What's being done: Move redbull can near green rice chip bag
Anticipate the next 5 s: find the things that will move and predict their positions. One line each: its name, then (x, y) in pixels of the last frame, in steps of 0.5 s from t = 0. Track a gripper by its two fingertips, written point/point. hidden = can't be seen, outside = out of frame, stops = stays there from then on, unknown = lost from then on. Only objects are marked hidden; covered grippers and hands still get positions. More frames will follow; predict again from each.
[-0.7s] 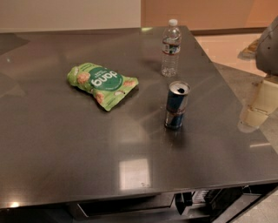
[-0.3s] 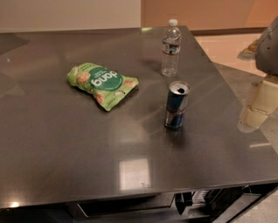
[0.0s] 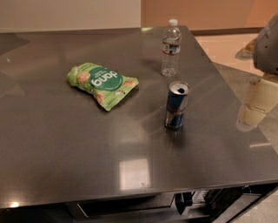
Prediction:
blue and silver Red Bull can: (176, 105) (176, 105) (176, 105) (176, 105) (176, 105) (176, 105) (173, 102) (166, 96) (152, 88) (143, 84) (138, 83)
robot gripper: (243, 127)/(238, 56) (226, 122)/(222, 58) (208, 118)/(206, 61) (194, 121)/(191, 65) (183, 124)/(180, 69) (175, 115)/(173, 82) (168, 106)/(168, 83) (160, 97)/(160, 77) (146, 88)/(147, 69) (137, 83)/(138, 64) (132, 82)/(133, 64)

